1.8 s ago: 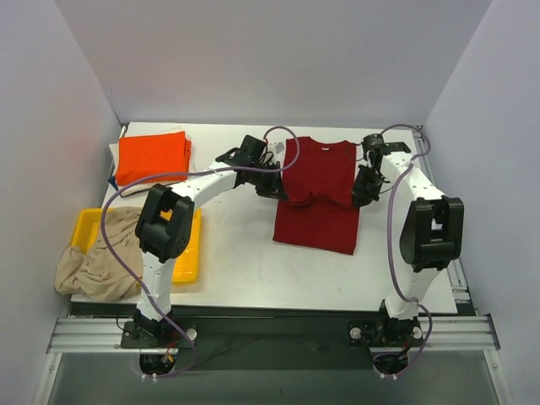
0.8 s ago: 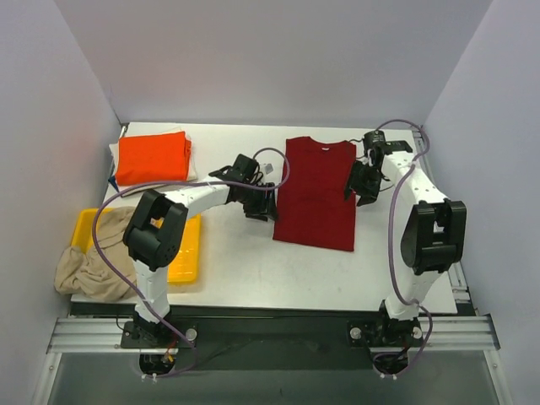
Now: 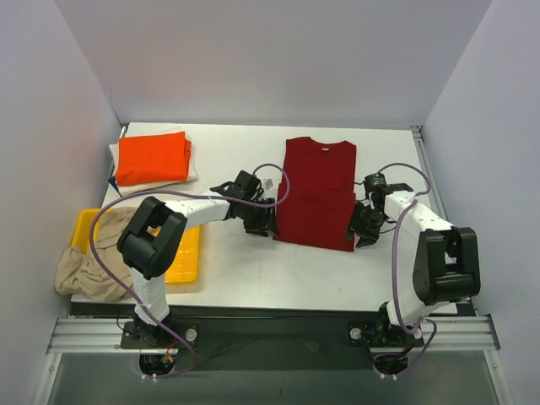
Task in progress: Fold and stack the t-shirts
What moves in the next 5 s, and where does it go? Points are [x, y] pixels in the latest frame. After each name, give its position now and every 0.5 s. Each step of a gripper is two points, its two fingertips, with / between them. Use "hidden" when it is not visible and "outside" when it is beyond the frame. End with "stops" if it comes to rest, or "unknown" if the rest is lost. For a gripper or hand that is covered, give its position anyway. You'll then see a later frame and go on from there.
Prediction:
dark red t-shirt: [316, 194] [316, 194] [316, 194] [316, 195] [312, 208] [306, 229] [307, 237] [311, 231] [310, 227] stops
robot's left gripper: [268, 235]/[279, 234] [270, 238]/[281, 237] [273, 239]/[279, 238] [278, 239]/[278, 239] [268, 240]/[268, 240] [250, 255]/[250, 255] [263, 234]/[263, 234] [267, 214]/[267, 214] [263, 213]/[263, 213] [250, 207]/[263, 202] [260, 230]/[271, 226]
robot's right gripper: [347, 241]/[357, 245] [346, 249]/[355, 253] [346, 249]/[354, 252] [347, 249]/[350, 250] [350, 249]/[353, 251] [349, 262]/[352, 263] [354, 230]/[358, 231] [352, 201]/[355, 202] [344, 195]/[347, 195] [335, 184]/[350, 187] [316, 213]/[331, 216]

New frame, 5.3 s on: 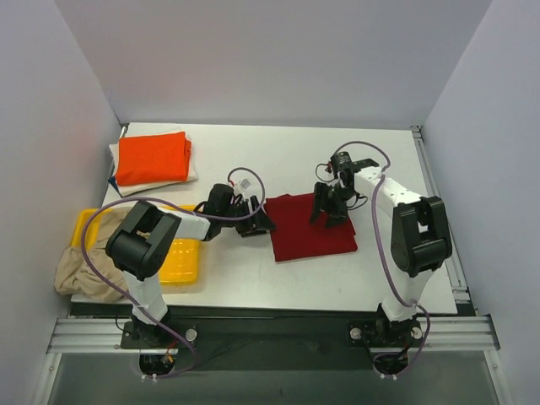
dark red t-shirt: [310, 225] [311, 225] [309, 223] [286, 213] [245, 196] [211, 173] [192, 154] [184, 147] [168, 144] [158, 148] [155, 156]
robot's left gripper: [266, 231]/[275, 226] [271, 228]/[282, 224] [282, 224]/[282, 224] [256, 195]/[256, 195] [224, 179]/[224, 179] [194, 146]/[194, 146] [181, 132]/[181, 132] [167, 124]/[167, 124] [147, 124]/[147, 124] [130, 137]/[130, 137] [101, 150]/[126, 145]
robot's right gripper: [311, 222]/[325, 226] [309, 227]/[323, 231] [306, 227]/[320, 231] [311, 226]/[325, 231] [316, 229]/[330, 234] [317, 232]/[331, 237] [318, 237]/[332, 241] [314, 241]/[328, 245] [313, 246]/[327, 250] [314, 249]/[328, 253] [315, 242]/[329, 246]

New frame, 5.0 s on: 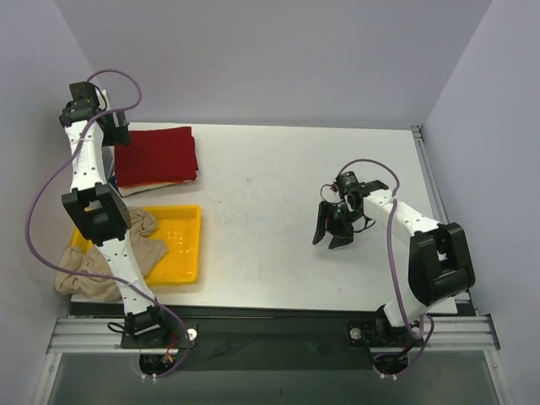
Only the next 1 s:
robot's left gripper: [101, 149]/[126, 145] [137, 160]/[166, 157] [189, 201]/[217, 200]
robot's right gripper: [314, 243]/[329, 247] [322, 234]/[338, 237] [327, 228]/[343, 232]

